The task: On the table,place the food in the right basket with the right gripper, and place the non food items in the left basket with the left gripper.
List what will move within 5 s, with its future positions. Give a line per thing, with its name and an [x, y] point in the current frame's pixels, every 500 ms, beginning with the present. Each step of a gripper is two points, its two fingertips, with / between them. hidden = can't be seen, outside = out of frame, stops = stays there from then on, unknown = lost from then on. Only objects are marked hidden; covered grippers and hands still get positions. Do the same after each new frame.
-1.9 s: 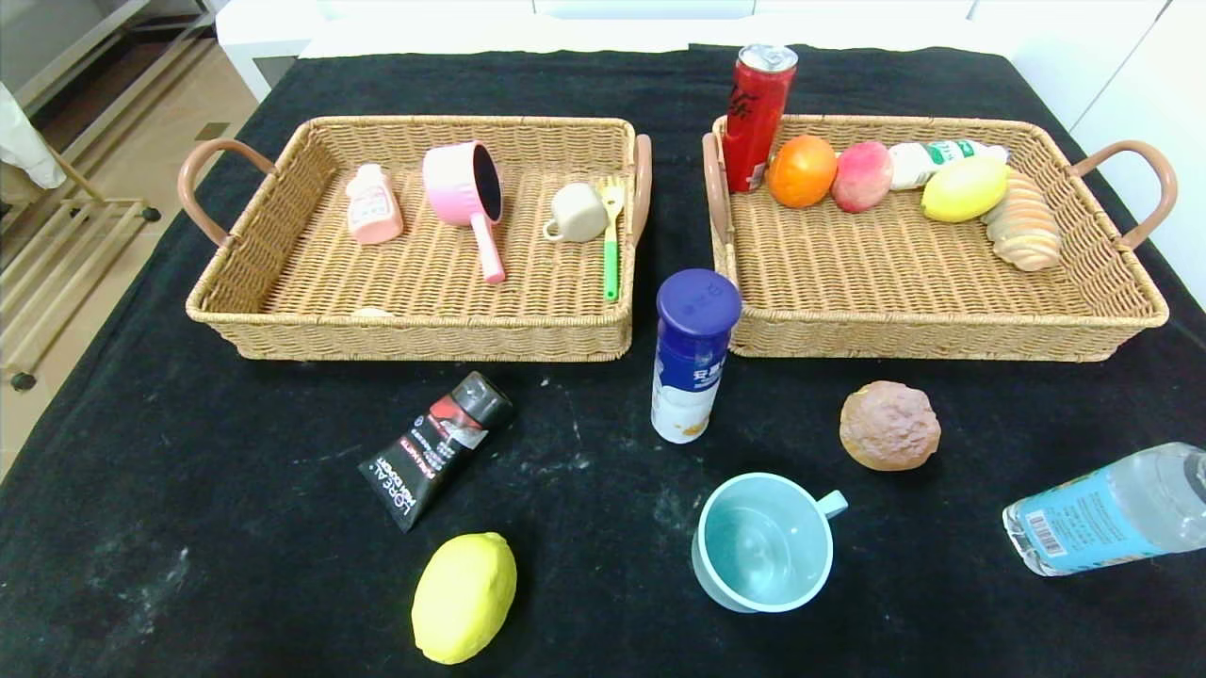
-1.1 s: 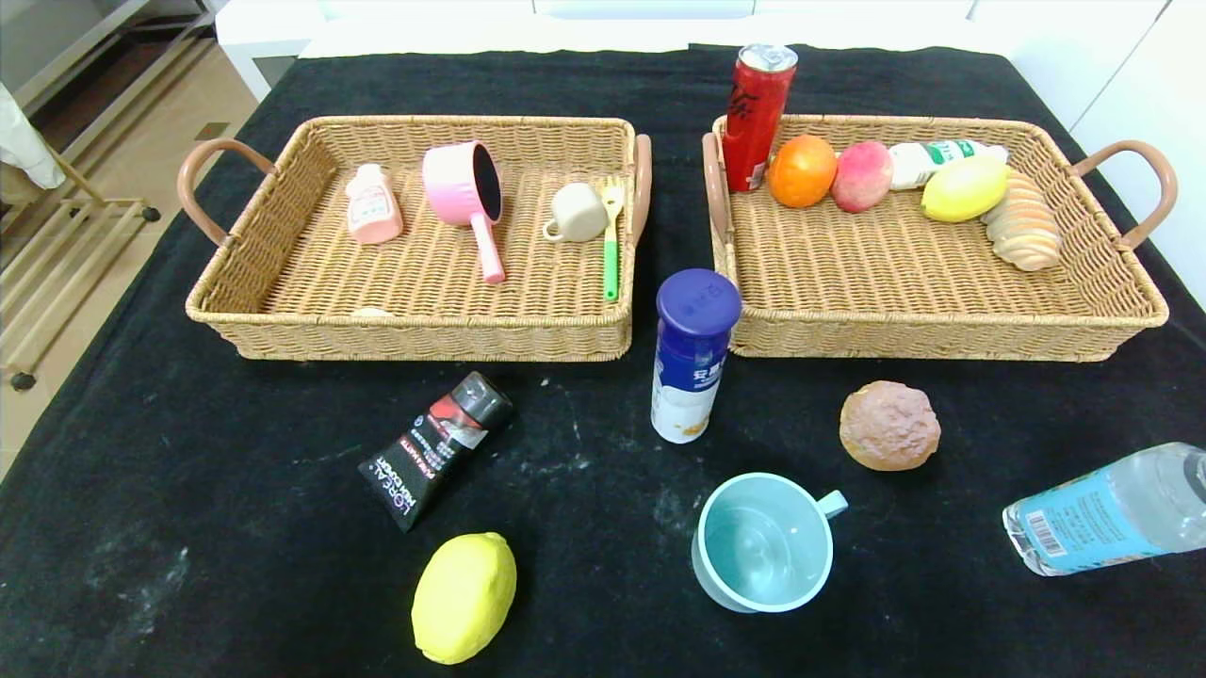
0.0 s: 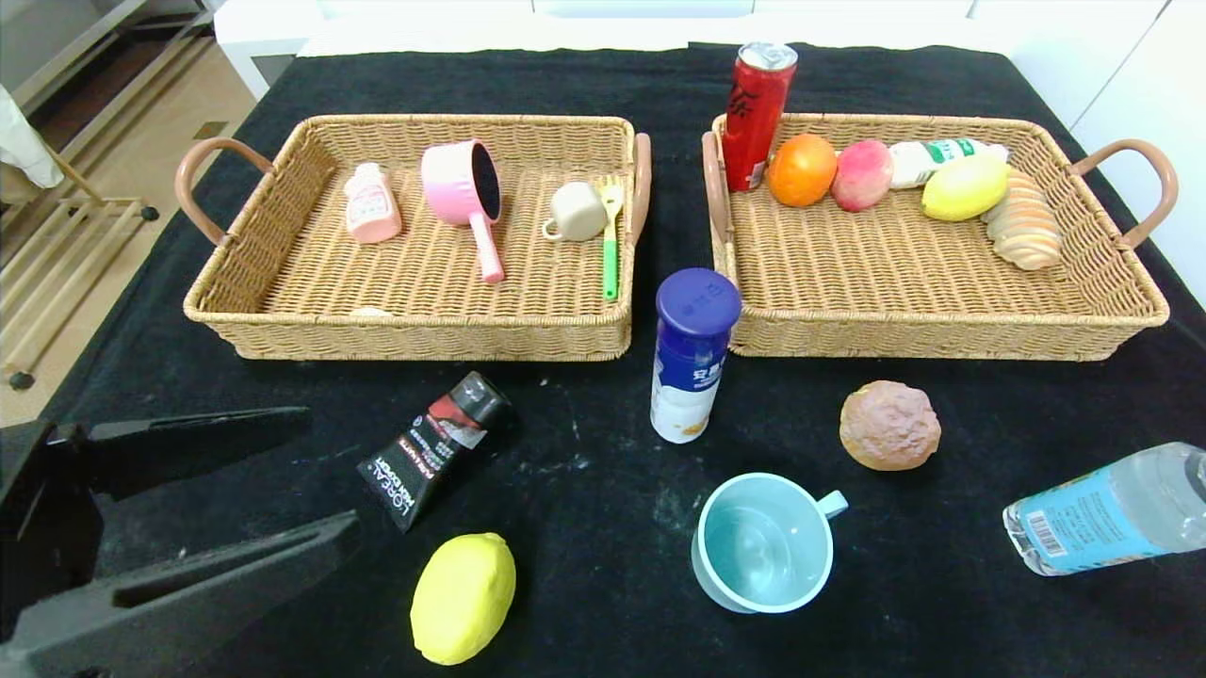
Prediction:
robot's left gripper: [306, 424]/[346, 533] [316, 422]/[358, 530] [317, 423]/[360, 532] [328, 433]/[374, 540] [333, 435]/[380, 541] [331, 435]/[377, 542] [329, 435]/[375, 542] [327, 434]/[372, 543] [324, 433]/[370, 544] stops
robot's right gripper: outside [1200, 482]/outside outside outside outside [1158, 482]/outside [1126, 499]/outside [1077, 487]/[1199, 479] [1057, 485]/[1178, 479] [1082, 486]/[1157, 482] [1082, 489]/[1157, 484]

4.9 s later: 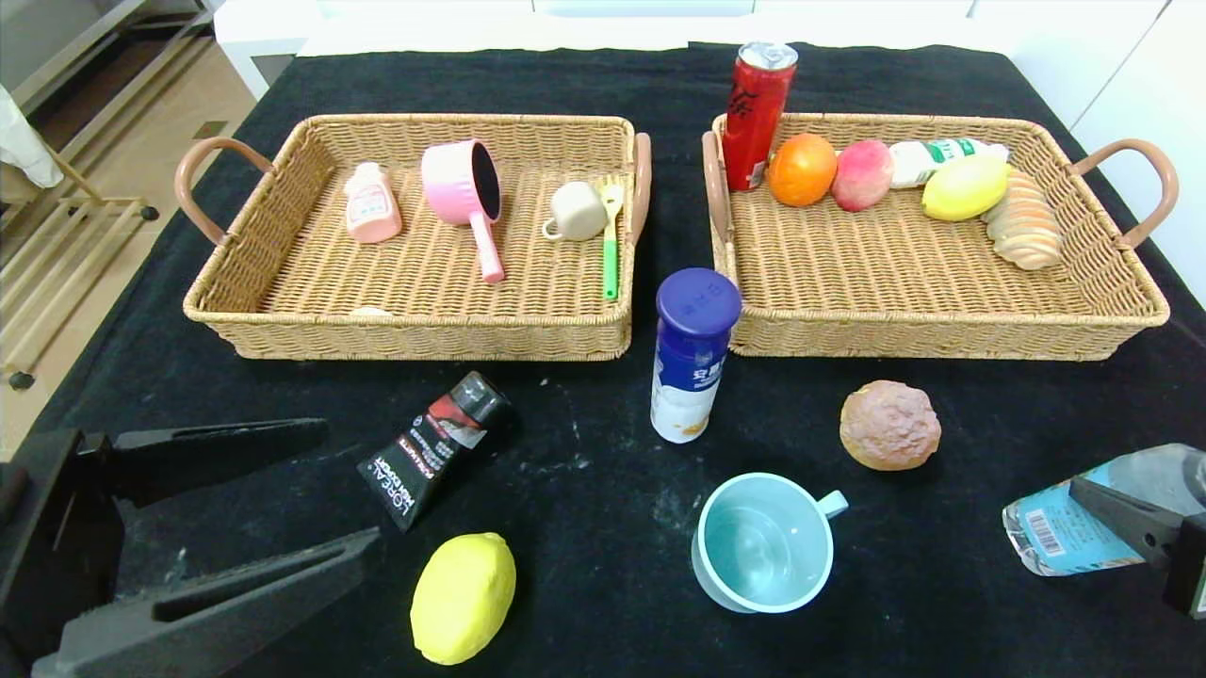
clear water bottle with light blue label: [1119, 508] [1130, 496] [1136, 426] [1111, 286] [1046, 189] [978, 164] [939, 189] [926, 207] stops
robot's left gripper: [319, 434]/[363, 549] [313, 425]/[356, 547] [308, 407]/[352, 534] [304, 404]/[348, 532] [300, 402]/[345, 531] [287, 396]/[329, 533] [280, 392]/[320, 533] [274, 395]/[313, 540] [276, 396]/[315, 544] [288, 407]/[325, 565] [290, 411]/[327, 571]
robot's right gripper: [1082, 488]/[1157, 484] [1101, 475]/[1177, 468] [1155, 386]/outside [1097, 225]/[1176, 225] [997, 154]/[1070, 155] [931, 150]/[997, 151] [908, 168]/[980, 168] [903, 173]/[995, 171] [963, 239]/[1085, 227] [951, 327]/[1077, 326] [904, 370]/[1024, 382]

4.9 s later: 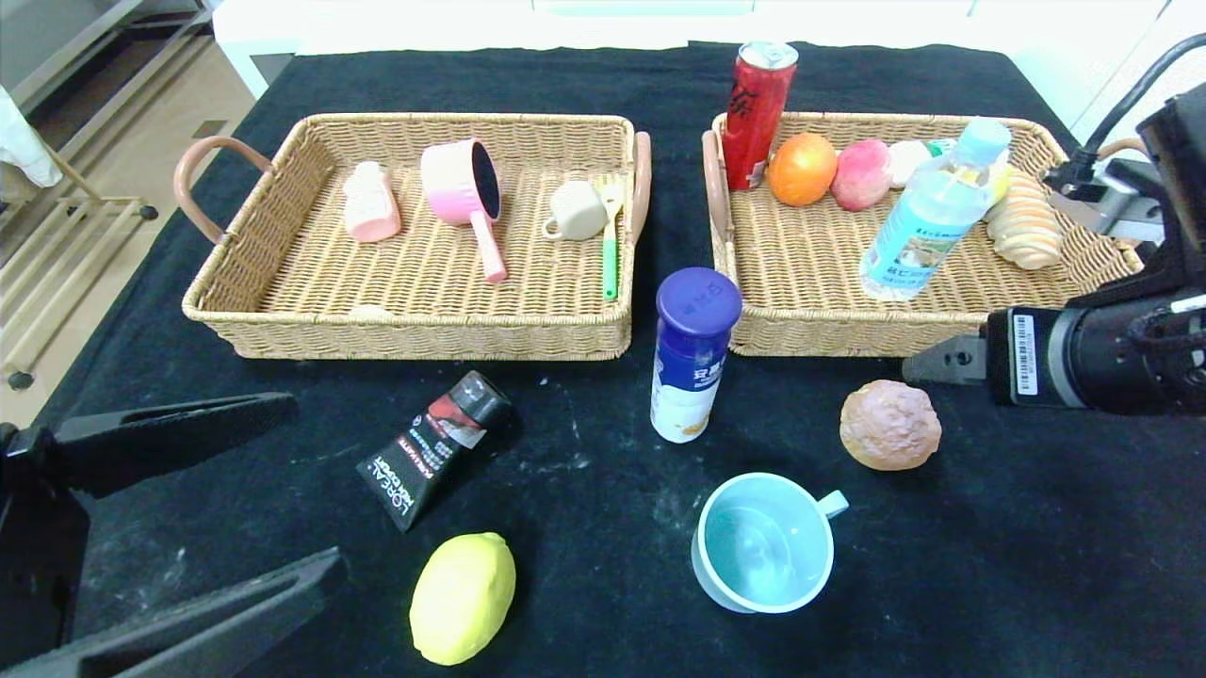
brown muffin: [889, 426] [889, 426] [889, 426] [889, 426] [892, 426] [893, 426] [895, 424] [917, 391] [916, 332] [877, 265] [856, 233]
robot's left gripper: [291, 411]/[327, 571] [290, 411]/[327, 573] [288, 410]/[324, 572] [278, 406]/[311, 573] [273, 406]/[305, 577] stops
robot's right gripper: [911, 368]/[1033, 379] [869, 388]/[983, 397] [856, 403]/[966, 411] [847, 416]/[955, 423] [861, 424]/[930, 428] [867, 429]/[918, 431] [869, 425]/[921, 427] [894, 392]/[949, 394] [896, 315]/[951, 318] [846, 264]/[898, 264] [830, 237]/[879, 235]

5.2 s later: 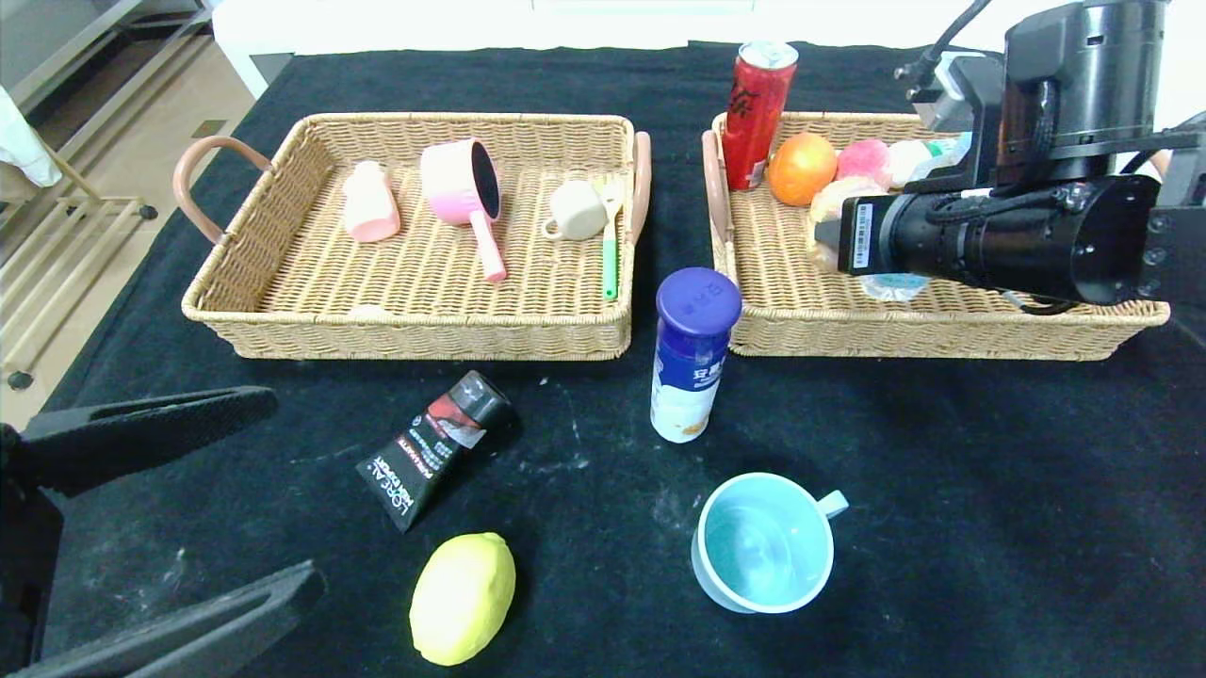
brown muffin: [850, 222] [841, 220] [815, 240] [767, 216] stops
robot's left gripper: [269, 405]/[302, 581] [268, 405]/[300, 582] [272, 407]/[306, 584] [273, 406]/[307, 581] [288, 411]/[327, 579] [291, 409]/[331, 575] [289, 407]/[329, 574] [289, 407]/[328, 575] [283, 406]/[321, 575] stops
robot's right gripper: [825, 227]/[872, 226] [810, 229]/[878, 226] [801, 226]/[889, 223] [796, 241]/[894, 233] [823, 335]/[924, 302] [827, 457]/[905, 375] [740, 469]/[825, 380] [688, 454]/[779, 370] [658, 414]/[755, 341] [636, 377]/[738, 313] [633, 370]/[734, 311]

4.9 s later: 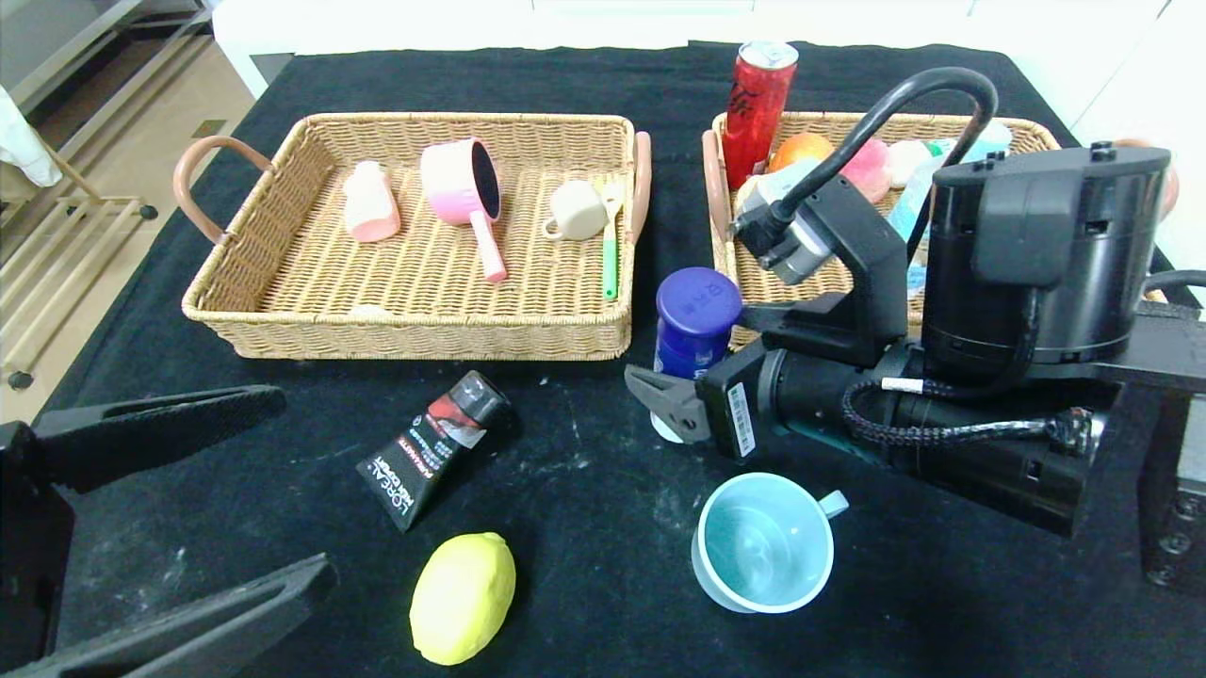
dark blue and white yogurt bottle: [693, 354] [693, 354] [693, 354] [696, 351] [699, 348] [743, 304] [823, 212] [852, 159] [833, 158] [821, 182] [809, 201]
robot's right gripper: [634, 371]/[736, 312] [626, 372]/[726, 315] [640, 367]/[711, 326] [654, 361]/[700, 334] [655, 362]/[701, 335] [700, 322]/[750, 295] [793, 191]/[847, 176] [821, 145]/[874, 135] [795, 151]/[845, 142] [792, 167]/[840, 158] [781, 172]/[853, 157]

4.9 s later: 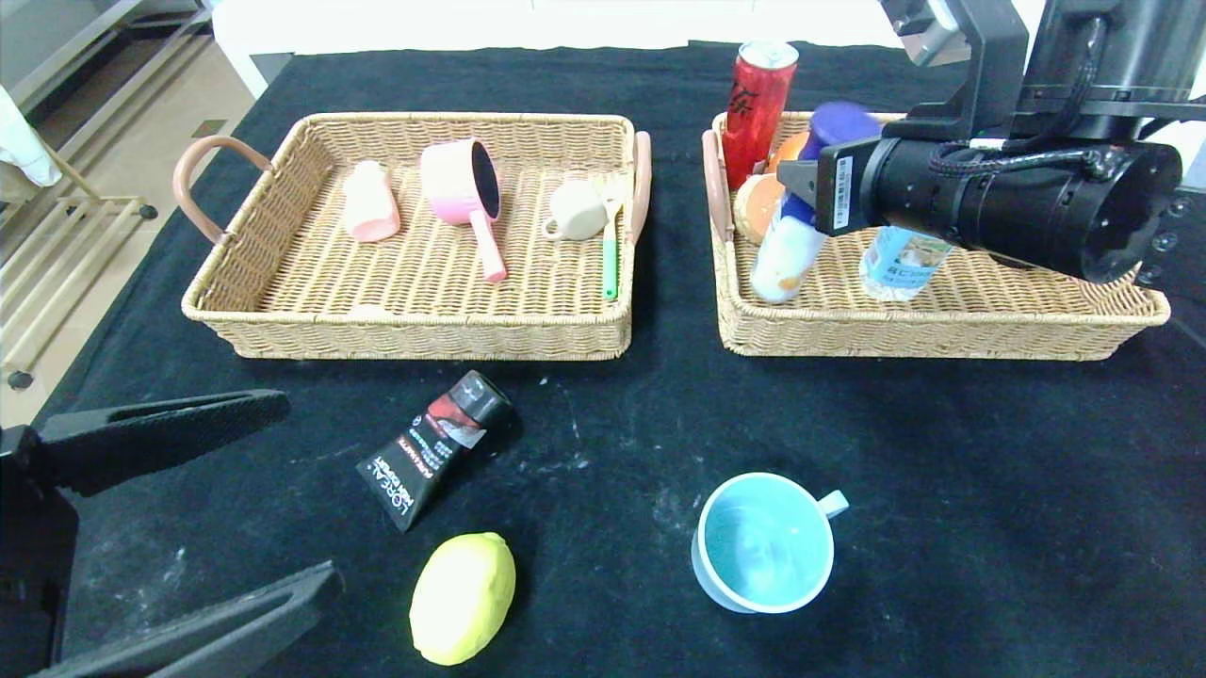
dark blue and white yogurt bottle: [812, 200] [801, 206] [791, 213] stops
robot's right gripper: [785, 169]/[848, 156] [787, 191]/[877, 170] [840, 257]/[946, 218] [897, 360]/[1006, 319] [882, 488]/[1001, 446] [809, 514]/[944, 478] [770, 542]/[902, 503] [759, 539]/[887, 505] [761, 529]/[872, 503] [795, 524]/[836, 514] [795, 524]/[836, 514]

